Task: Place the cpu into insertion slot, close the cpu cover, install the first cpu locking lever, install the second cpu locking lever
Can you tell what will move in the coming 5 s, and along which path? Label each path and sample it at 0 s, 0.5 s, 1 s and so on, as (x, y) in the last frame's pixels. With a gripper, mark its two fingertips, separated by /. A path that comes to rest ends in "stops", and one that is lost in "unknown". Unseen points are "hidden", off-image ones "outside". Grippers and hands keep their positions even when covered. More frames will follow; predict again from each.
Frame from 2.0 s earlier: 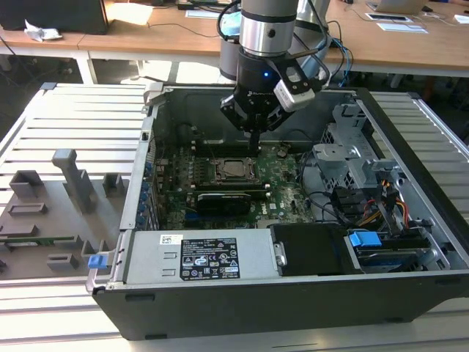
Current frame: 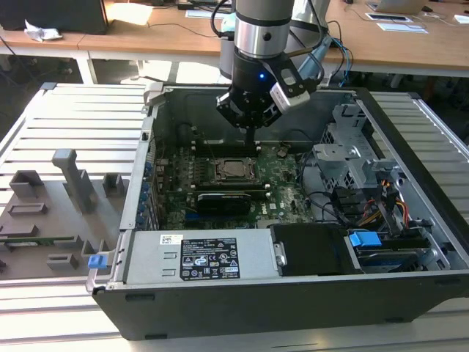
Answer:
gripper: (249, 142)/(249, 143) (242, 143)/(242, 143) (236, 144)/(236, 144) (231, 144)/(231, 144) (227, 144)/(226, 144) (221, 144)/(220, 144) (217, 144)/(217, 144) (213, 144)/(213, 144) (209, 144)/(208, 144) (204, 144)/(204, 144) (202, 144)/(202, 144)

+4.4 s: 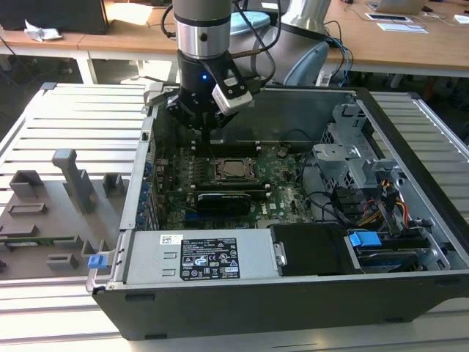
gripper: (205, 144)/(205, 144) (202, 144)/(202, 144) (201, 141)/(201, 141) (201, 134)/(201, 134) (199, 133)/(199, 133) (192, 133)/(192, 133) (191, 136)/(191, 136) (194, 137)/(194, 137) (196, 138)/(196, 138) (197, 138)/(197, 138) (200, 138)/(199, 138)

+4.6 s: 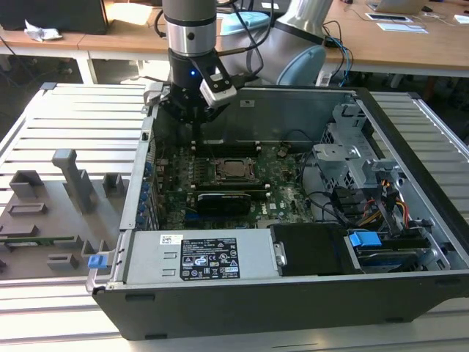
metal cpu locking lever: (210, 148) (210, 148) (210, 148) (210, 148) (212, 148) (215, 147) (222, 149) (230, 153) stops
gripper: (198, 138)/(198, 138) (200, 138)/(199, 138) (197, 138)/(197, 138) (200, 139)/(200, 139) (205, 139)/(205, 139) (210, 139)/(209, 139) (217, 139)/(217, 139) (225, 139)/(225, 139) (227, 140)/(227, 140) stops

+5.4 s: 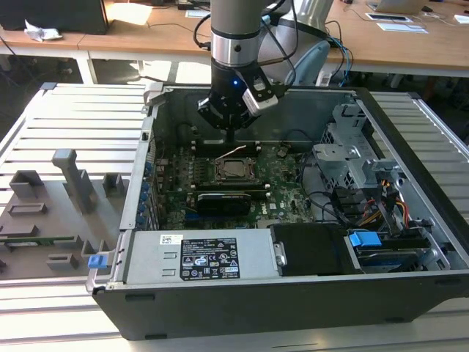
gripper: (230, 143)/(229, 143) (230, 146)/(230, 146) (230, 148)/(229, 148) (229, 149)/(229, 149) (229, 149)/(229, 149) (229, 150)/(229, 150) (230, 150)/(230, 150) (235, 152)/(234, 152) (240, 154)/(240, 154) stops

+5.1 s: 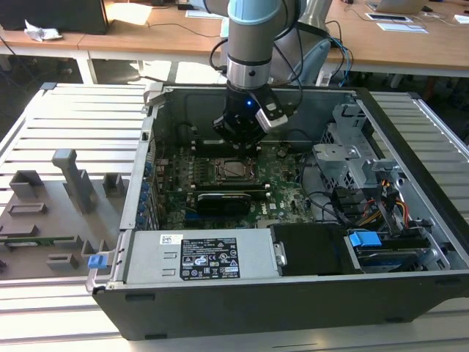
gripper: (241, 157)/(241, 157) (241, 158)/(241, 158) (242, 155)/(242, 155) (242, 156)/(242, 156) (243, 163)/(243, 163) (244, 169)/(244, 169) (245, 168)/(244, 168) (245, 164)/(245, 164) (246, 161)/(245, 161) stops

